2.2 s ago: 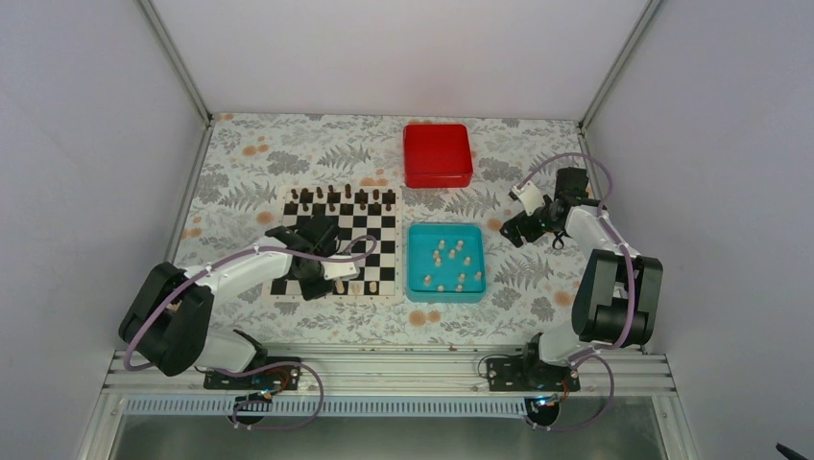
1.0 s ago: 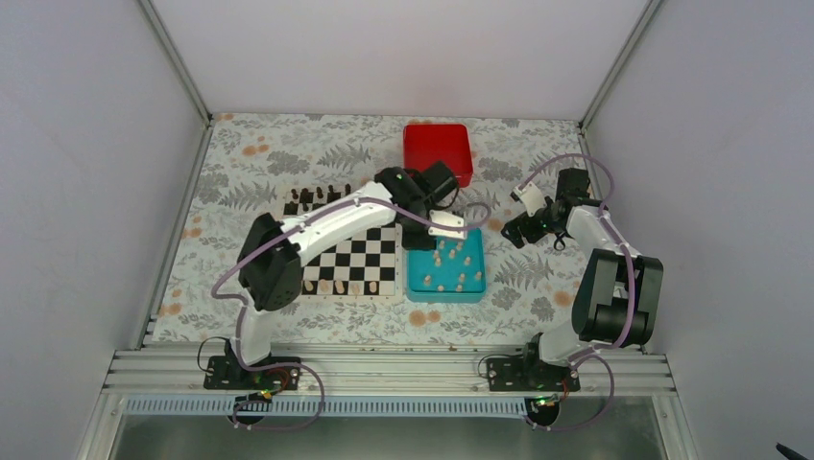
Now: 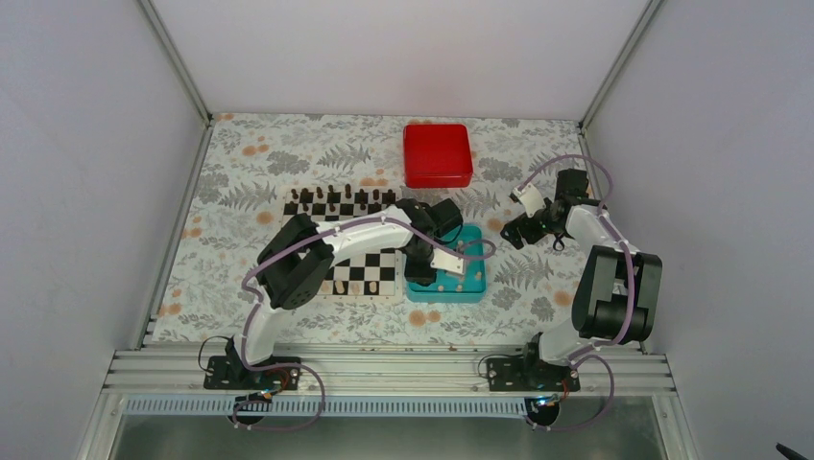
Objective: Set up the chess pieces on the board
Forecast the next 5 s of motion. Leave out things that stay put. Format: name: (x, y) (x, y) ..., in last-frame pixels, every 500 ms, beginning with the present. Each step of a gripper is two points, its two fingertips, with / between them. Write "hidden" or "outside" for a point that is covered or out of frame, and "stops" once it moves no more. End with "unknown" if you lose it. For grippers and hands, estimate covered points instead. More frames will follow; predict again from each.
robot's left gripper: (429, 270)/(427, 285) (428, 274)/(427, 288) (430, 278)/(429, 285) (430, 272)/(429, 276) (402, 226)/(402, 231) (300, 235)/(302, 239) (299, 268)/(301, 272) (298, 280)/(300, 284) stops

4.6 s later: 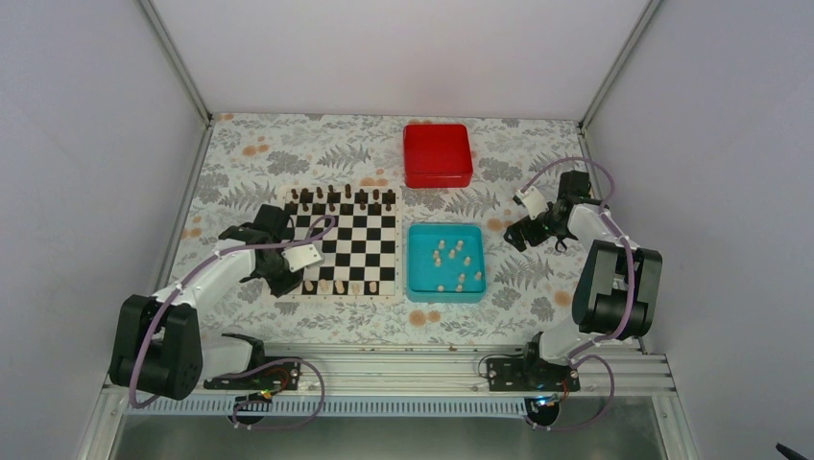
robot's left gripper: (294, 280)/(296, 284) (294, 281)/(296, 285) (292, 276)/(297, 285) (352, 168)/(358, 187) (465, 223)/(463, 241) (471, 256)/(468, 272) (457, 267)/(454, 283) (440, 248)/(438, 264) (405, 170)/(411, 207) (260, 124)/(293, 153) (211, 129)/(253, 145)
robot's right gripper: (506, 238)/(533, 221) (506, 238)/(533, 221) (506, 238)/(534, 222) (507, 238)/(535, 222) (512, 236)/(540, 221) (511, 238)/(540, 223) (511, 239)/(539, 225) (511, 239)/(538, 225) (492, 215)/(513, 190) (463, 240)/(471, 224) (459, 251)/(466, 239)

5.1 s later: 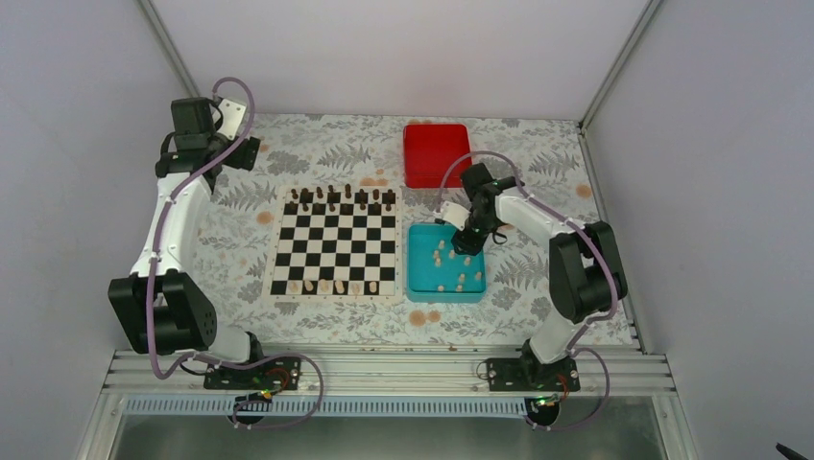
robot's right gripper: (457, 252)/(464, 241) (458, 250)/(464, 239) (458, 248)/(465, 237) (459, 249)/(465, 239) (460, 247)/(463, 243) (458, 233)/(460, 230) (405, 254)/(406, 250) (386, 276)/(386, 271) (389, 286)/(389, 282) stops

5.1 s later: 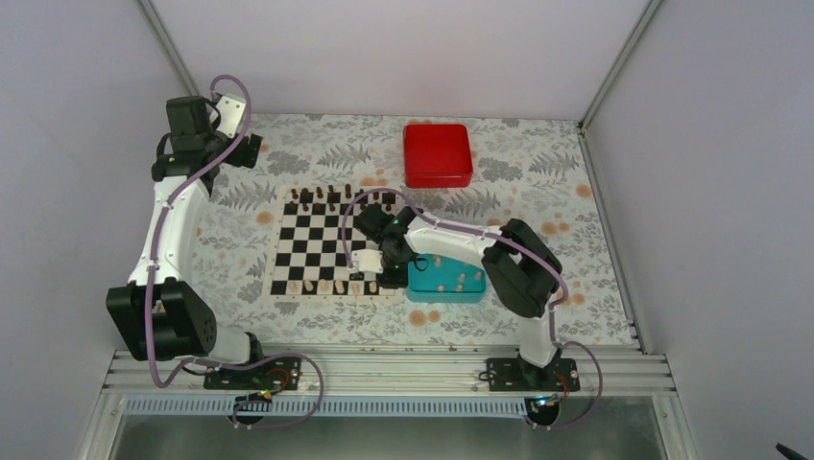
robot's right gripper: (385, 286)/(385, 282) (385, 290)/(385, 278) (408, 261)/(410, 246) (434, 255)/(438, 244) (434, 255)/(437, 247) (434, 252)/(436, 249) (411, 237)/(412, 233) (390, 258)/(390, 255) (384, 269)/(384, 266) (386, 273)/(386, 269) (387, 277)/(388, 267)

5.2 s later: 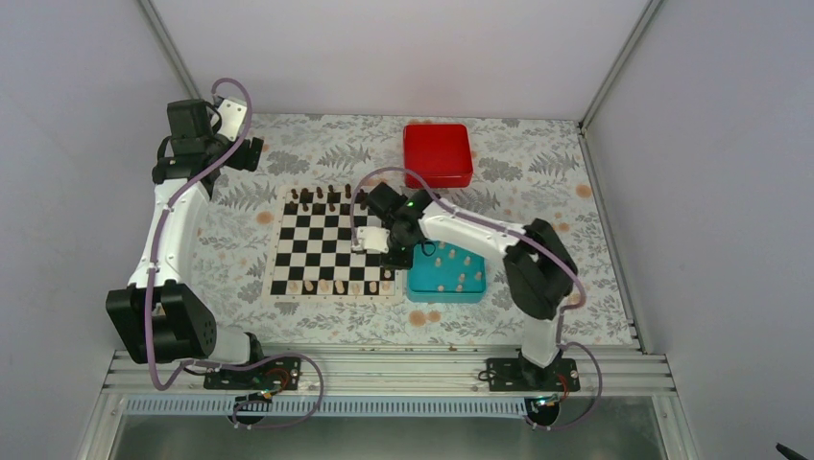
light wooden pawn: (438, 262) (438, 262) (438, 262) (438, 262) (438, 257) hidden hidden hidden hidden hidden (371, 273)
robot's right gripper: (388, 268)/(390, 254) (439, 256)/(444, 243) (437, 262)/(441, 250) (437, 260)/(439, 255) (434, 251)/(435, 247) (382, 243)/(382, 239) (368, 267)/(368, 264) (370, 271)/(369, 268) (370, 273)/(370, 269) (372, 277)/(372, 267) (392, 239)/(394, 224)

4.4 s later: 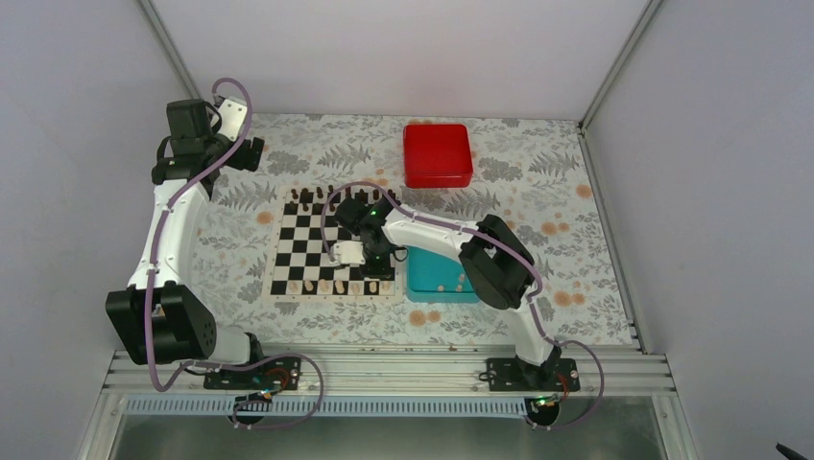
robot's right gripper: (371, 276)/(371, 269) (385, 247)/(386, 232) (440, 245)/(445, 232) (440, 246)/(445, 234) (441, 247)/(444, 238) (439, 239)/(440, 236) (372, 225)/(373, 221) (359, 262)/(359, 259) (356, 269)/(356, 266) (355, 273)/(355, 269) (357, 278)/(357, 270)

